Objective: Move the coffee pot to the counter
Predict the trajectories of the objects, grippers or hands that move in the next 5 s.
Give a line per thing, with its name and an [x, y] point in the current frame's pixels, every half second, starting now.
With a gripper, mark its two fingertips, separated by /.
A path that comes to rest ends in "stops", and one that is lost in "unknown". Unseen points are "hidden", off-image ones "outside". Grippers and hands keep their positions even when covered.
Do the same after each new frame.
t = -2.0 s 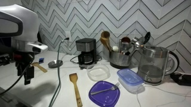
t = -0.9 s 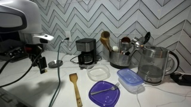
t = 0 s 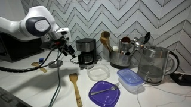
gripper: [74, 58]/[67, 56] [79, 58]/[72, 57] [80, 58]/[73, 57] [83, 57]/[76, 56] [85, 57]/[79, 56] [85, 56]/[82, 56] [84, 56]/[82, 56] [83, 54]/[80, 53] [81, 56]/[78, 55] [82, 57]/[75, 55] [82, 57]/[77, 56]

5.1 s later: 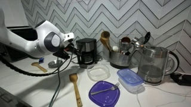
glass coffee pot with black handle: [86, 59] [86, 59] [86, 59] [83, 59] [78, 59] [72, 60] [67, 62] [66, 63] [67, 64] [68, 63] [69, 63]
gripper: [82, 56]/[78, 55] [82, 56]/[80, 55] [82, 56]/[79, 55] [79, 56]/[77, 55] [74, 56]/[72, 56] [67, 56]/[65, 56] [62, 57]/[59, 57] [61, 59]/[59, 59] [63, 61]/[60, 61] [63, 61]/[60, 60] [65, 60]/[62, 60]

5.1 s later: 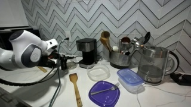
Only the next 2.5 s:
gripper: [65, 60]/[62, 60] [66, 60]/[63, 60] [69, 59]/[62, 58] [65, 64]/[56, 63] [64, 63]/[55, 60] [77, 61]/[69, 55]

